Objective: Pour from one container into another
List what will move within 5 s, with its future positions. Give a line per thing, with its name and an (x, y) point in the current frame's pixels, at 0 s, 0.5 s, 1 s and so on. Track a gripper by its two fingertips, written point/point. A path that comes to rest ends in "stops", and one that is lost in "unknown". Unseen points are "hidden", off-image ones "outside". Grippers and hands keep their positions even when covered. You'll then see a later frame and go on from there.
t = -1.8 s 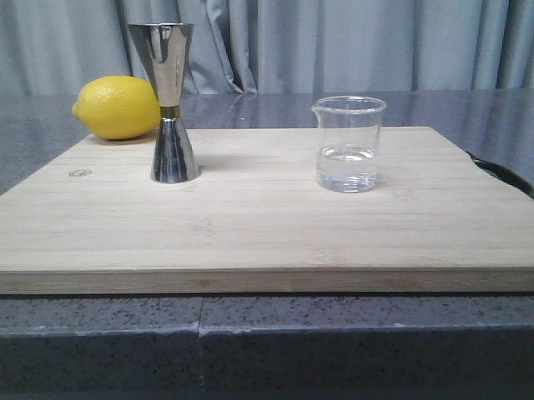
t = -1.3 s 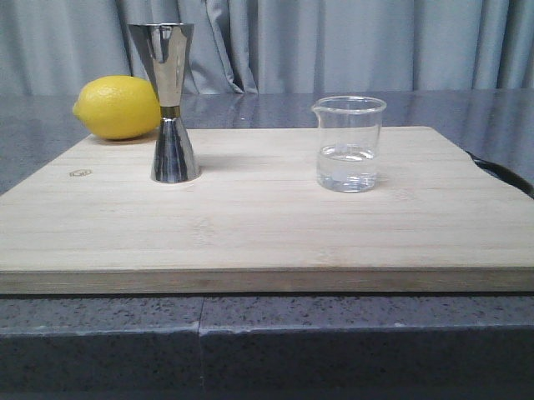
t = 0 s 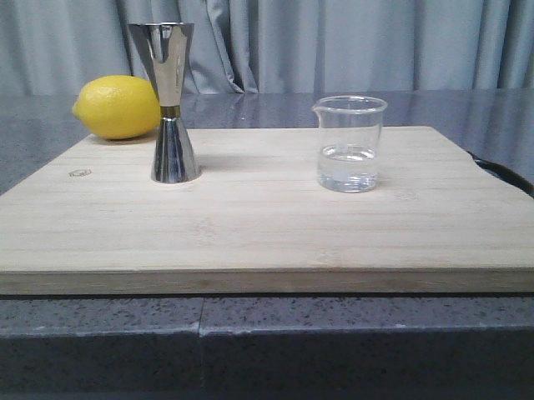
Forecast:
robot's left gripper: outside outside outside outside outside outside outside (12, 34)/(39, 32) (108, 77)/(115, 79) (125, 97)/(134, 108) (180, 116)/(194, 129)

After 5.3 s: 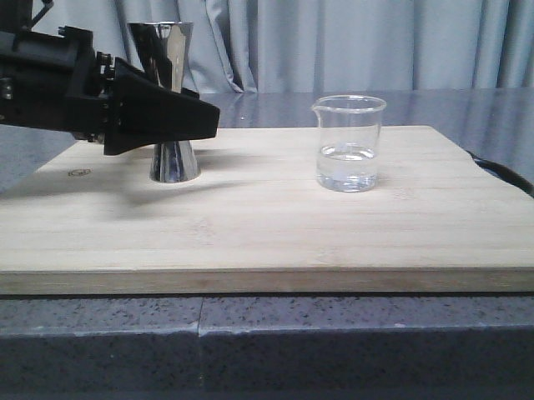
steel double-cone jigger: (168, 102) (168, 100) (179, 89) (197, 73) (212, 60) stops
robot's left gripper: (200, 108)/(213, 122) (207, 93)/(214, 99) (221, 74)/(228, 79) (258, 34)/(266, 38) stops
robot's right gripper: outside outside outside outside outside outside outside (345, 75)/(412, 57) (312, 123)/(375, 105) (300, 138)/(362, 122) (309, 139)/(353, 127)

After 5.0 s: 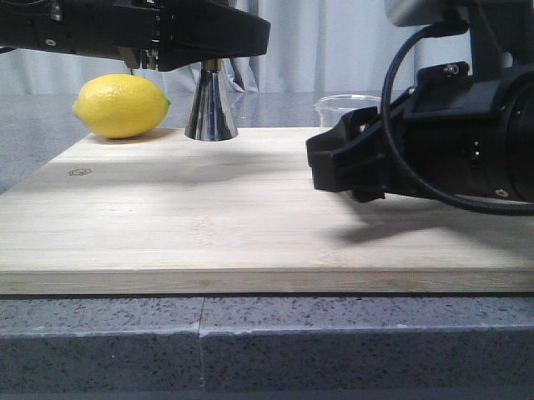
small clear glass beaker: (350, 143) (338, 84) (326, 25) hidden hidden hidden hidden hidden hidden hidden hidden
robot's right gripper: (309, 139)/(353, 127) (311, 142)/(352, 131) outside outside outside outside outside outside outside outside outside

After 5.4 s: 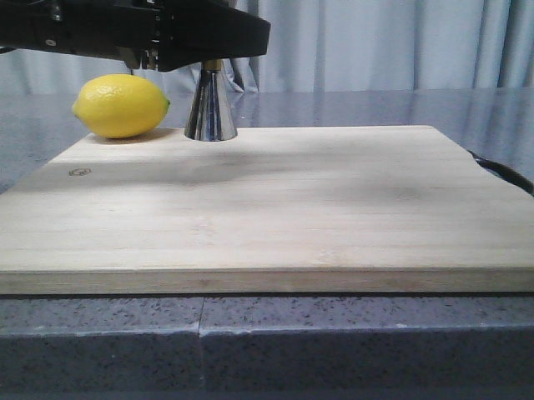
small clear glass beaker: hidden hidden hidden hidden hidden hidden hidden (421, 40) (410, 72) (400, 109) (404, 115)
robot's right gripper: outside outside outside outside outside outside outside (421, 7)/(453, 5) (370, 88)/(395, 79) (365, 115)/(389, 104) (371, 123)/(395, 112)

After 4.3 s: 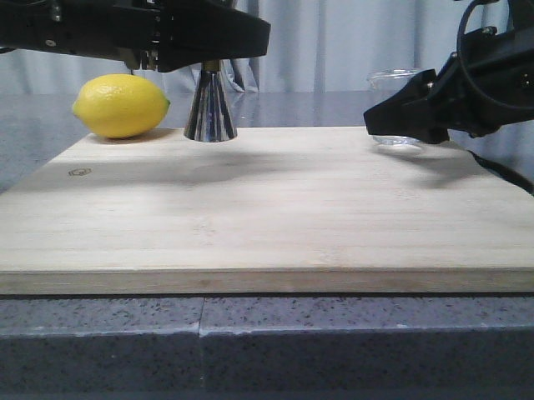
steel double-cone jigger: (210, 61) (210, 61) (210, 61) (210, 61) (210, 61) (210, 61) (210, 61) (210, 61) (210, 61) (213, 68) (216, 86)
small clear glass beaker: (398, 107) (403, 113) (407, 118) stops
robot's left gripper: (258, 34)/(266, 38) (258, 34)/(266, 38) (258, 34)/(266, 38) (258, 34)/(266, 38) (258, 34)/(266, 38) (258, 34)/(266, 38) (258, 34)/(266, 38) (258, 34)/(266, 38) (258, 34)/(266, 38) (258, 34)/(266, 38) (261, 64)/(269, 69)
robot's right gripper: (366, 116)/(390, 105) (371, 123)/(395, 112) (369, 126)/(400, 113) (393, 140)/(428, 133) (427, 95)/(467, 93) outside outside stops

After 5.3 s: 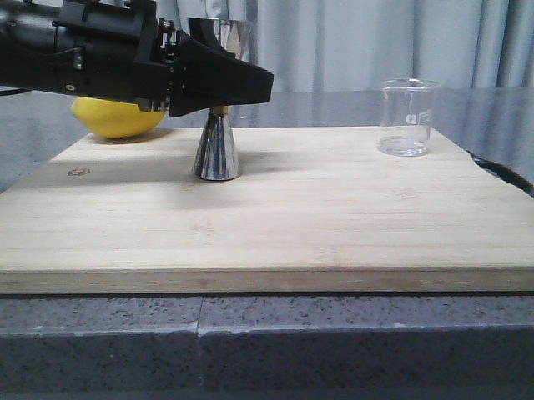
robot's left gripper: (263, 82)/(270, 87) (262, 84)/(271, 91) (241, 82)/(256, 95) (81, 36)/(102, 57) outside outside stops

